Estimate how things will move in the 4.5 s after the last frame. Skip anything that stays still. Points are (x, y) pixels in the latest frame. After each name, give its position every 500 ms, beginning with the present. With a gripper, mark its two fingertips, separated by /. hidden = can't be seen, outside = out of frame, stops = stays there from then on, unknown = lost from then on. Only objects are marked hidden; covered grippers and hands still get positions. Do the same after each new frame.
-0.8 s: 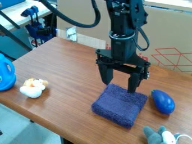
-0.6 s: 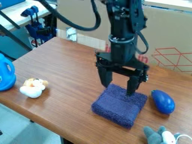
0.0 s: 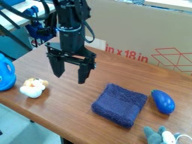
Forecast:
white and tan plush toy: (34, 88) (34, 88) (34, 88) (31, 88) (31, 88) (48, 69) (85, 64) (92, 72) (95, 76) (98, 74)
black robot gripper: (59, 77)/(81, 84) (36, 81)/(57, 85) (21, 88)/(41, 93) (22, 93)/(41, 97) (25, 96)/(36, 97) (41, 77)/(48, 79) (78, 71)/(83, 73) (86, 79)/(93, 81) (88, 82)/(102, 87) (93, 66)/(112, 73)

